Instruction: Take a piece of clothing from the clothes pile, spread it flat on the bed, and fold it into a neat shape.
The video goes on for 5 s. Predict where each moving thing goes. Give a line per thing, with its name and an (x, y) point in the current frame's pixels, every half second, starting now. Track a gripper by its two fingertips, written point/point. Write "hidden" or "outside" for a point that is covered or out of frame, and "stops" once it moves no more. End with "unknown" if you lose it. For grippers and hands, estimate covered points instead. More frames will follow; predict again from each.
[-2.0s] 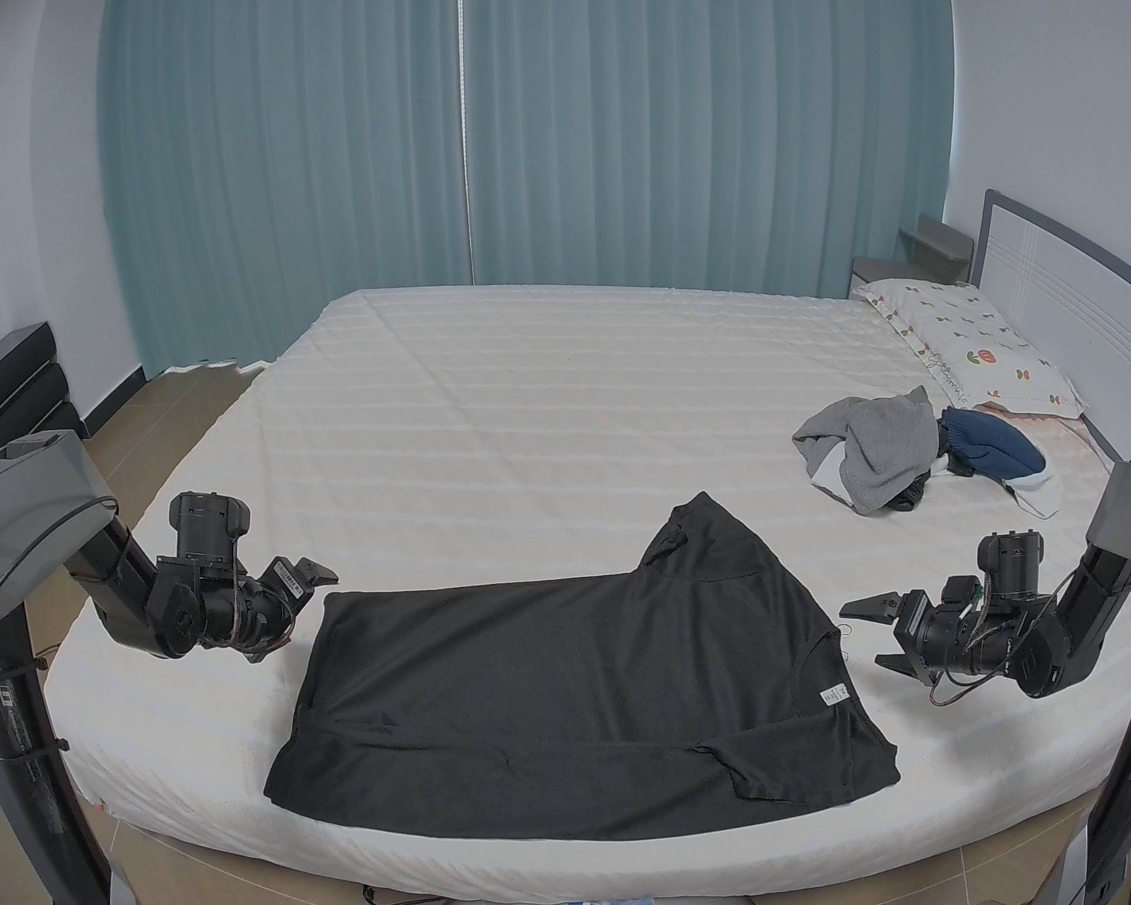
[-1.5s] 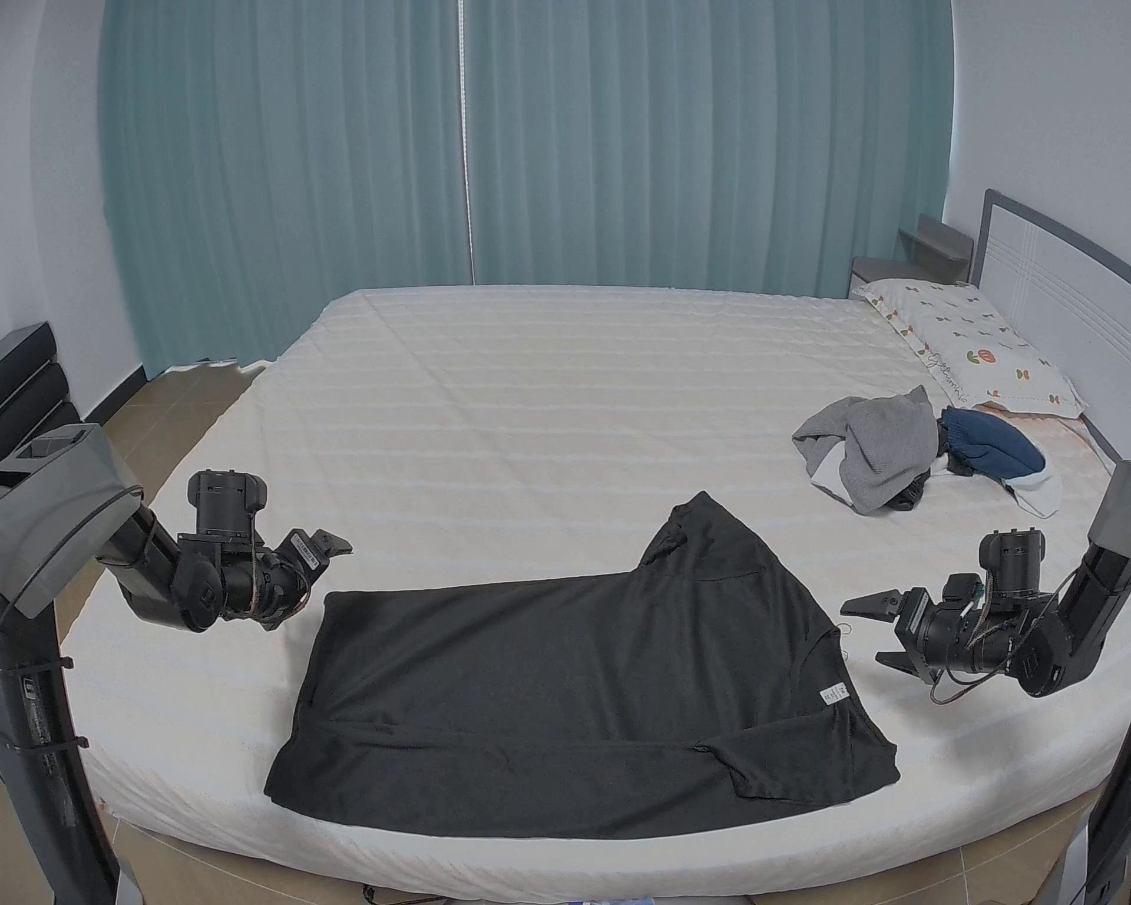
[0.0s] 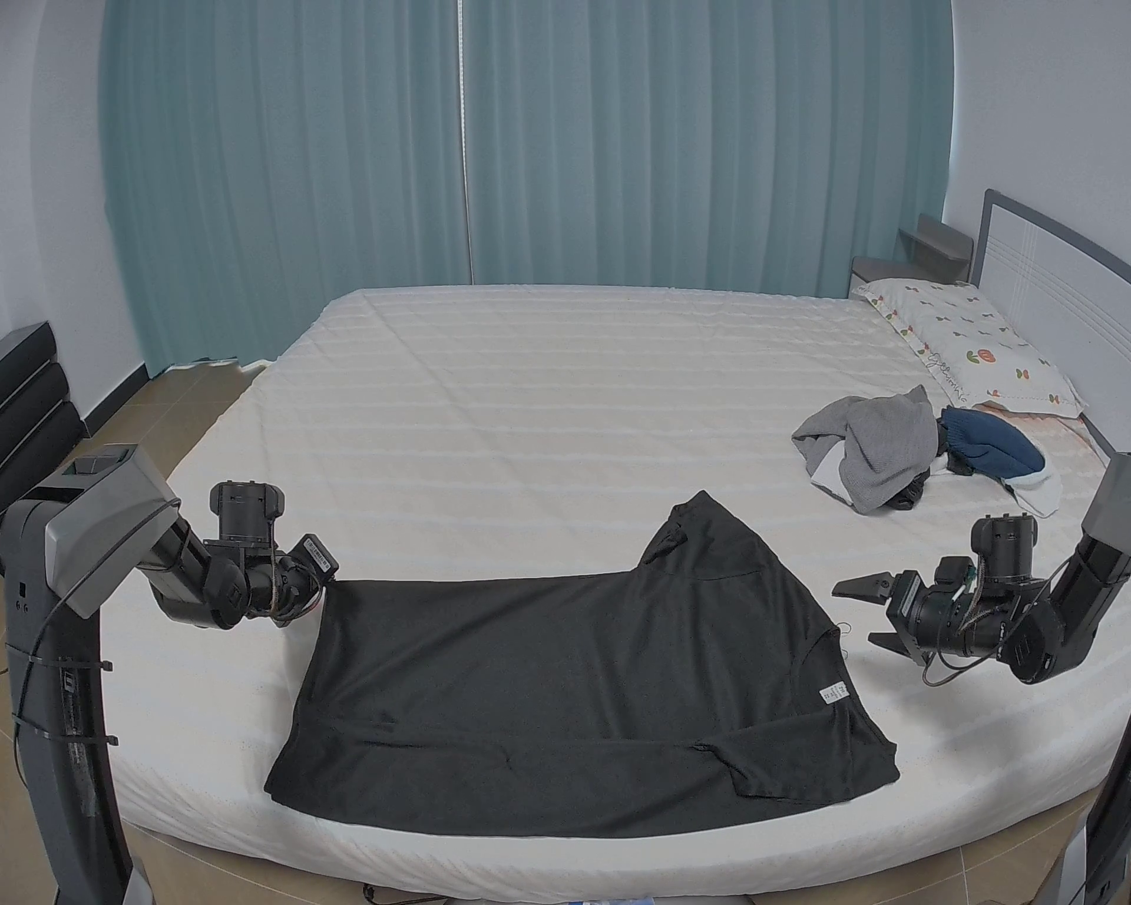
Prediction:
robot's left gripper: (326, 579)/(329, 576) (321, 578)/(324, 575) (320, 579)/(322, 576) (320, 580)/(322, 577) (320, 580)/(322, 577) (318, 579)/(320, 577) (307, 570)/(310, 567) (302, 562)/(304, 559) (296, 557)/(298, 554) (296, 579)/(299, 576) (294, 603)/(297, 601)
robot's right gripper: (837, 578)/(871, 624) (789, 513)/(830, 555) (758, 514)/(803, 546) (747, 525)/(791, 555) (754, 539)/(778, 556) (774, 541)/(776, 543) (786, 522)/(789, 524) (801, 512)/(803, 514) (803, 504)/(805, 507) (809, 529)/(812, 531) (814, 560)/(817, 562)

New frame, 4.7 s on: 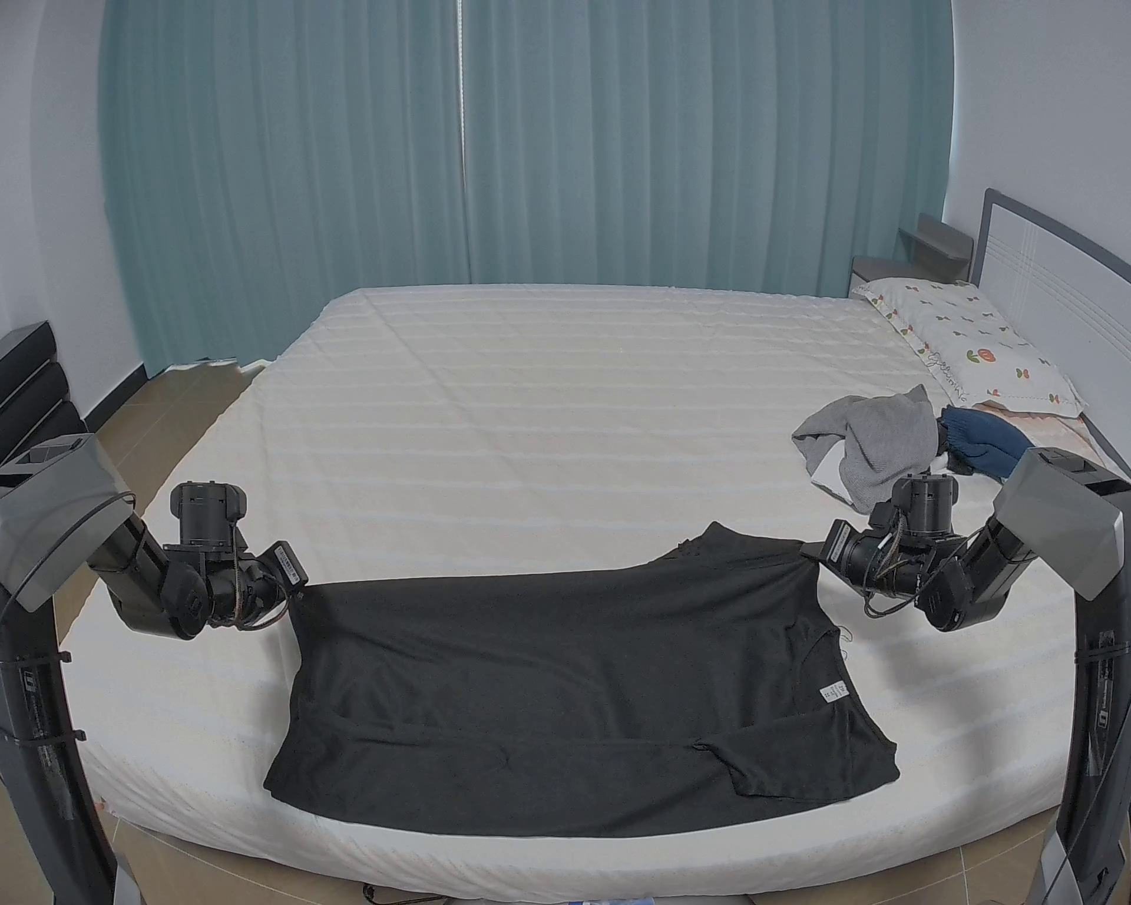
black T-shirt: (588, 691) (590, 704) (590, 718) (590, 732) stops
robot's left gripper: (295, 585)/(298, 583) (292, 619)/(295, 617) (284, 646)/(287, 645) (281, 684)/(285, 684) (279, 709)/(305, 706) (249, 698)/(316, 685) (256, 655)/(314, 620) (292, 649)/(343, 606) (321, 649)/(324, 647) (294, 648)/(297, 646) (289, 645)/(292, 642)
robot's right gripper: (810, 546)/(812, 548) (819, 573)/(821, 575) (832, 605)/(835, 607) (848, 655)/(852, 656) (840, 679)/(860, 682) (838, 630)/(886, 655) (840, 603)/(880, 645) (835, 602)/(872, 647) (831, 599)/(867, 643) (822, 596)/(859, 640) (815, 593)/(851, 638)

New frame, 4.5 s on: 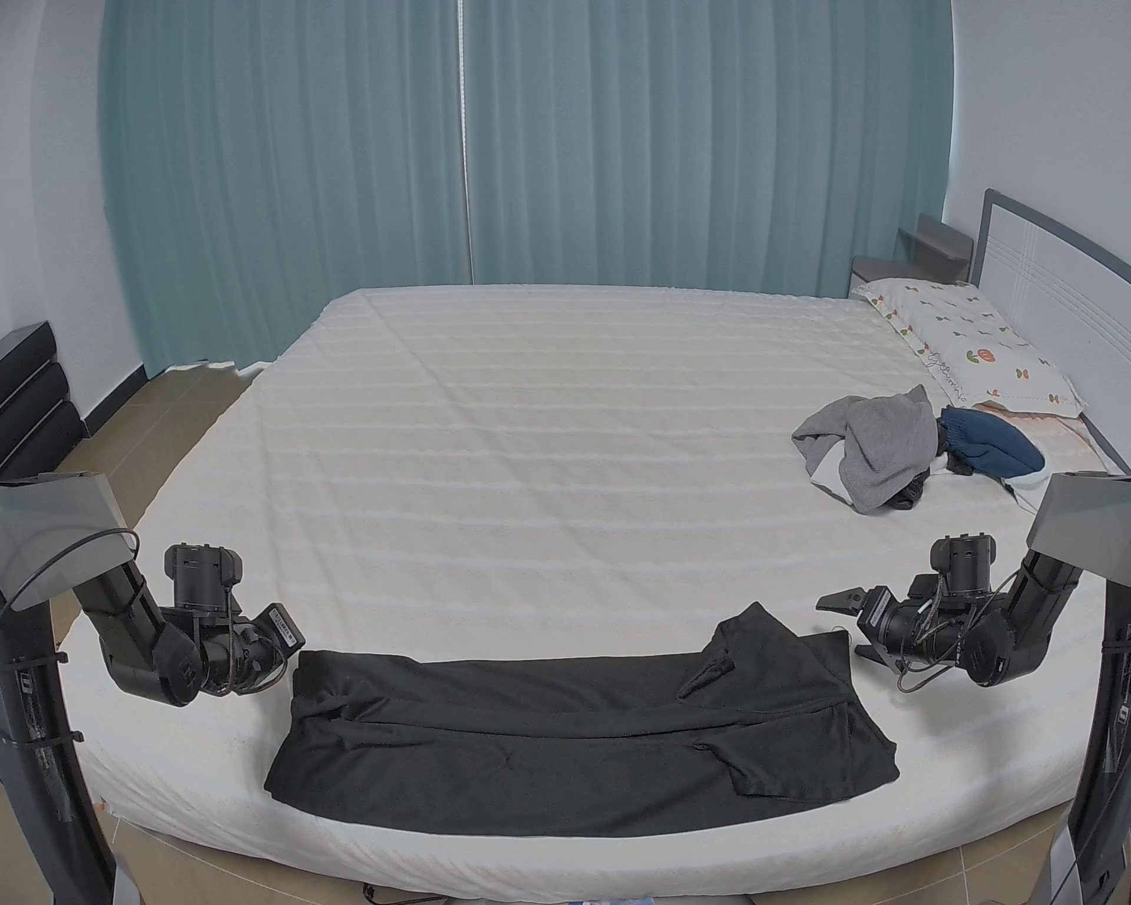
black T-shirt: (592, 735) (592, 735) (592, 735) (593, 734) (594, 734) (594, 734) (592, 703) (592, 693) stops
robot's left gripper: (294, 648)/(297, 646) (289, 645)/(292, 642) (292, 648)/(295, 646) (295, 650)/(297, 647) (293, 649)/(296, 647) (295, 653)/(297, 650) (302, 658)/(304, 656) (286, 664)/(321, 628) (303, 673)/(349, 620) (314, 646)/(317, 643) (299, 608)/(301, 605)
robot's right gripper: (822, 596)/(859, 640) (815, 593)/(851, 638) (809, 602)/(835, 632) (838, 608)/(840, 611) (851, 601)/(853, 604) (838, 576)/(869, 622) (844, 579)/(877, 628) (842, 581)/(875, 629) (835, 581)/(868, 629) (819, 582)/(856, 634) (792, 598)/(832, 653)

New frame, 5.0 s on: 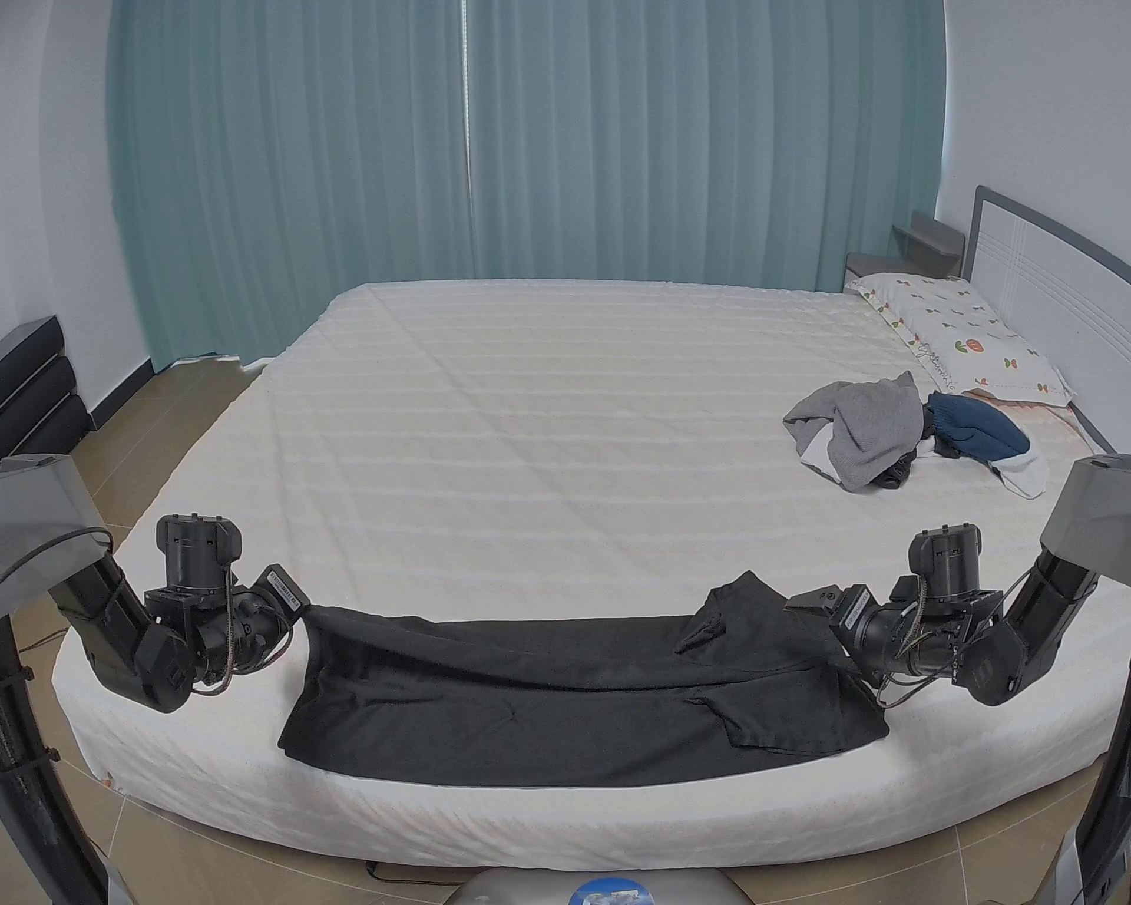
robot's left gripper: (299, 608)/(301, 605) (296, 605)/(299, 602) (293, 627)/(297, 624) (300, 679)/(303, 677) (266, 686)/(328, 655) (274, 624)/(328, 582) (307, 639)/(354, 599) (314, 612)/(316, 609) (300, 600)/(303, 597) (303, 605)/(305, 602) (304, 608)/(306, 606)
robot's right gripper: (792, 598)/(832, 653) (785, 596)/(824, 654) (784, 603)/(824, 660) (791, 593)/(831, 652) (796, 583)/(834, 642) (804, 571)/(841, 632) (807, 566)/(843, 628) (815, 564)/(850, 625) (823, 563)/(858, 619) (808, 573)/(844, 617) (822, 581)/(824, 584)

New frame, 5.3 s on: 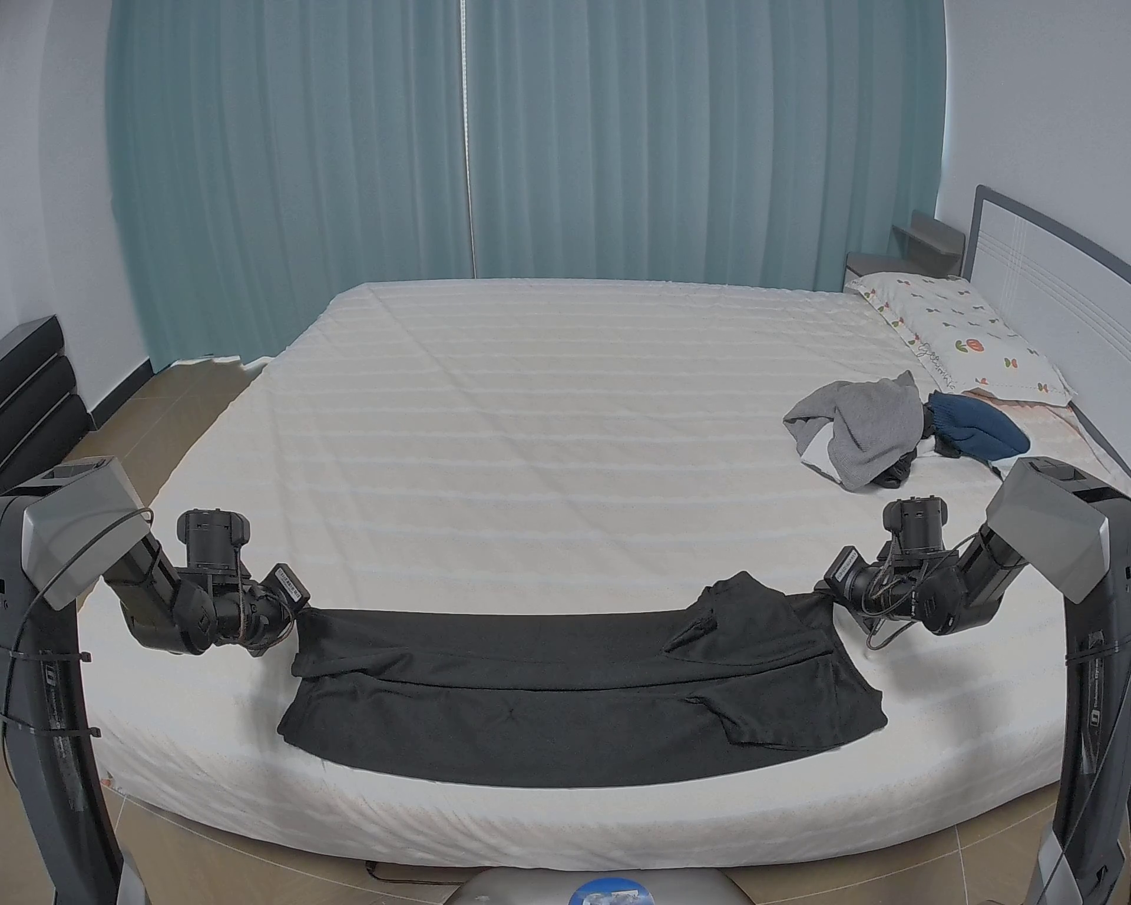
robot's left gripper: (304, 611)/(307, 607) (284, 633)/(325, 583) stops
robot's right gripper: (821, 579)/(827, 586) (787, 526)/(830, 576) (670, 574)/(728, 616) (651, 587)/(711, 626) (629, 540)/(684, 583) (654, 537)/(708, 580) (741, 544)/(797, 572) (750, 577)/(804, 593) (786, 609)/(790, 609) (797, 618)/(800, 618) (798, 633)/(801, 633)

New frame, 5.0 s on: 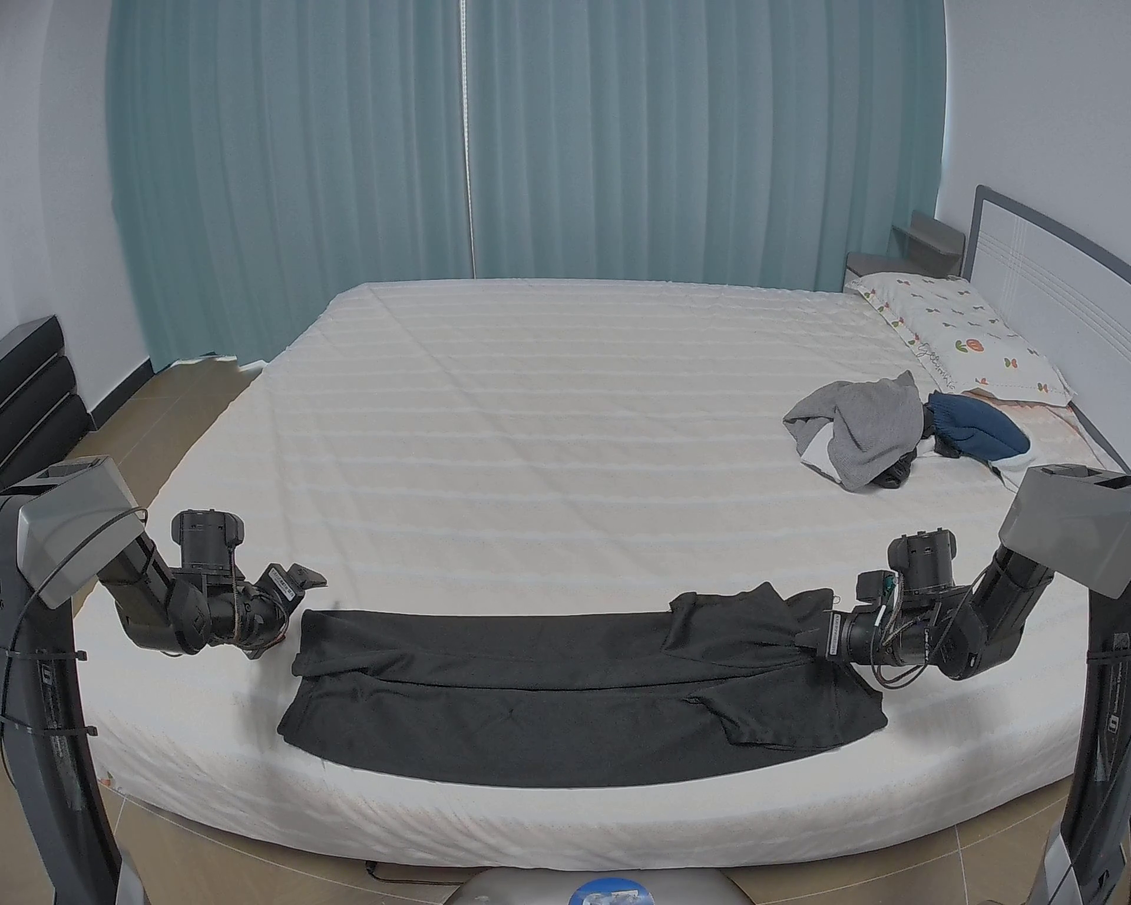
robot's left gripper: (283, 635)/(323, 583) (282, 635)/(322, 583) (282, 634)/(322, 581) (272, 652)/(314, 598) (293, 678)/(343, 627) (300, 669)/(304, 667) (286, 680)/(290, 678) (284, 679)/(298, 672) (263, 647)/(315, 602) (297, 627)/(345, 582) (313, 602)/(315, 599)
robot's right gripper: (798, 633)/(801, 633) (801, 633)/(804, 633) (776, 596)/(827, 611) (743, 577)/(790, 617) (777, 582)/(819, 635) (782, 590)/(822, 646) (771, 588)/(815, 643) (744, 570)/(785, 627) (767, 566)/(804, 626) (775, 559)/(808, 622) (780, 557)/(812, 620)

